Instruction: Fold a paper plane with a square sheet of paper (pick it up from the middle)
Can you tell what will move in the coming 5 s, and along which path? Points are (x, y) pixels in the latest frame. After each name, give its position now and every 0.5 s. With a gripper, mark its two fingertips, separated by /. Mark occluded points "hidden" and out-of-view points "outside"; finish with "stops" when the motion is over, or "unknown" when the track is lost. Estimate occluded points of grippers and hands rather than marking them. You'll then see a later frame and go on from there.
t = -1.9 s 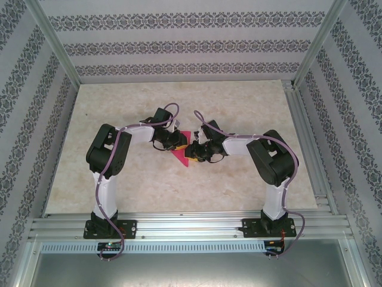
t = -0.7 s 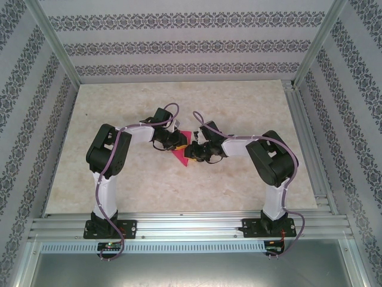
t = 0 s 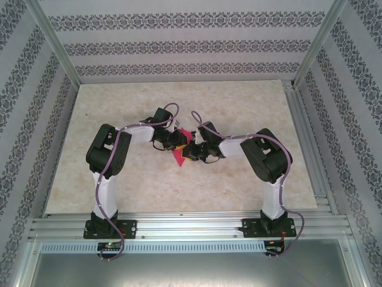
robot's left gripper: (184, 147)/(187, 145) (177, 142)/(183, 138) (168, 145)/(172, 142) (178, 143)/(180, 141) (180, 144)/(182, 143) (180, 136)/(183, 134) (179, 136)/(182, 134) (179, 133)/(182, 131) (174, 122)/(177, 120) (173, 131)/(176, 128) (183, 144)/(186, 142)

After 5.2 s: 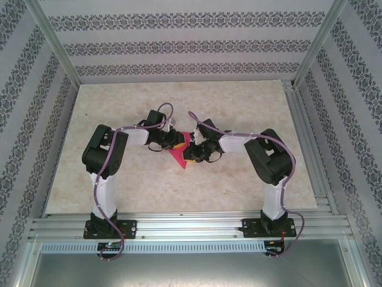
robot's left gripper: (183, 144)/(186, 142) (183, 145)/(186, 143) (183, 145)/(186, 143) (183, 145)/(186, 143) (183, 145)/(187, 142) (176, 129)/(181, 125) (166, 138)/(171, 134) (165, 140)/(170, 136) (164, 149)/(169, 145) (171, 144)/(175, 140) (175, 141)/(179, 138)
robot's right gripper: (183, 160)/(185, 160) (179, 160)/(179, 160) (181, 164)/(181, 164) (181, 165)/(182, 166) (183, 162)/(186, 163) (185, 153)/(191, 154) (180, 154)/(183, 154) (177, 154)/(177, 154) (177, 156)/(177, 156) (176, 154)/(179, 155) (179, 156)/(183, 157)

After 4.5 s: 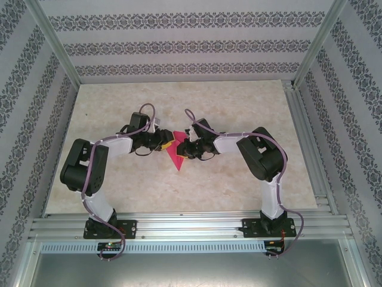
pink sheet of paper: (177, 148) (177, 148) (177, 148) (177, 145) (179, 145) (178, 145) (178, 145) (178, 145) (178, 142) (179, 139) (179, 136)
robot's left gripper: (171, 144)/(175, 140) (175, 141)/(179, 138) (176, 141)/(179, 138) (176, 141)/(179, 138) (179, 144)/(183, 141) (170, 139)/(175, 135) (164, 145)/(169, 141) (159, 151)/(164, 146) (160, 152)/(166, 147) (164, 156)/(170, 149) (173, 154)/(178, 148)
robot's right gripper: (176, 154)/(178, 155) (179, 156)/(183, 157) (179, 160)/(182, 161) (178, 155)/(178, 156) (179, 157)/(180, 157) (178, 155)/(182, 157) (180, 147)/(186, 149) (176, 150)/(180, 151) (179, 152)/(179, 152) (180, 151)/(180, 151) (178, 141)/(178, 141)

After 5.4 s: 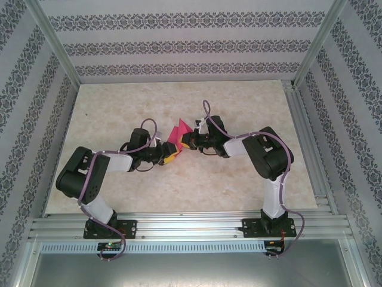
pink sheet of paper: (178, 137) (178, 138) (178, 138) (178, 134) (179, 133) (187, 140) (195, 148) (203, 153) (204, 155) (204, 154) (202, 149)
robot's left gripper: (174, 157)/(179, 151) (179, 155)/(182, 151) (180, 154)/(182, 152) (180, 153)/(181, 153) (178, 149)/(178, 149) (172, 142)/(173, 142) (178, 159)/(178, 159) (186, 167)/(191, 178) (182, 156)/(197, 164) (184, 162)/(198, 166) (195, 160)/(198, 160)
robot's right gripper: (179, 142)/(179, 142) (179, 143)/(179, 144) (179, 144)/(180, 145) (181, 142)/(185, 145) (210, 129)/(217, 134) (237, 129)/(246, 135) (248, 134)/(256, 141) (244, 136)/(255, 144) (239, 133)/(252, 144) (222, 145)/(236, 153) (220, 146)/(234, 155)

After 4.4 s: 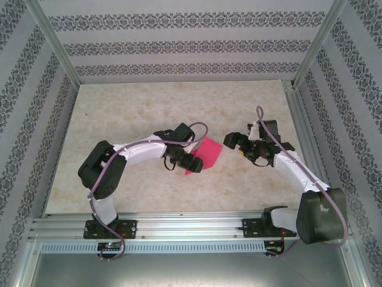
pink sheet of paper: (204, 155) (202, 150) (200, 146) (199, 142) (198, 139) (198, 138) (198, 139) (196, 144) (195, 148) (195, 150) (194, 152)
robot's left gripper: (184, 165)/(199, 170) (194, 160)/(199, 162) (194, 157)/(194, 157) (197, 147)/(197, 147) (198, 146)/(198, 146) (198, 146)/(198, 145) (198, 145)/(198, 145) (190, 152)/(195, 148) (185, 150)/(188, 147) (189, 143)/(192, 141) (189, 150)/(192, 148)
robot's right gripper: (224, 142)/(238, 151) (221, 145)/(235, 154) (220, 143)/(235, 151) (207, 147)/(217, 154) (203, 138)/(207, 143) (203, 139)/(206, 142) (205, 142)/(206, 143) (202, 145)/(202, 145) (201, 153)/(201, 153) (200, 152)/(200, 152) (198, 153)/(201, 153)

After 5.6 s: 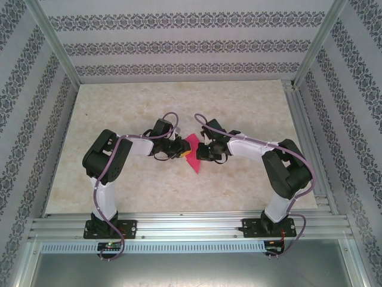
pink sheet of paper: (193, 152) (192, 154) (190, 154) (188, 154) (187, 154) stops
robot's left gripper: (189, 152)/(191, 150) (187, 149)/(194, 143) (187, 149)/(194, 140) (187, 149)/(193, 143) (189, 149)/(189, 148) (189, 147)/(189, 147) (188, 147)/(188, 147) (186, 146)/(186, 146) (183, 148)/(188, 145) (180, 152)/(188, 144) (184, 151)/(192, 142)
robot's right gripper: (198, 158)/(200, 158) (198, 160)/(198, 160) (194, 159)/(194, 159) (193, 158)/(193, 158) (193, 159)/(193, 159) (192, 158)/(198, 157) (190, 162)/(195, 162) (190, 165)/(190, 165) stops

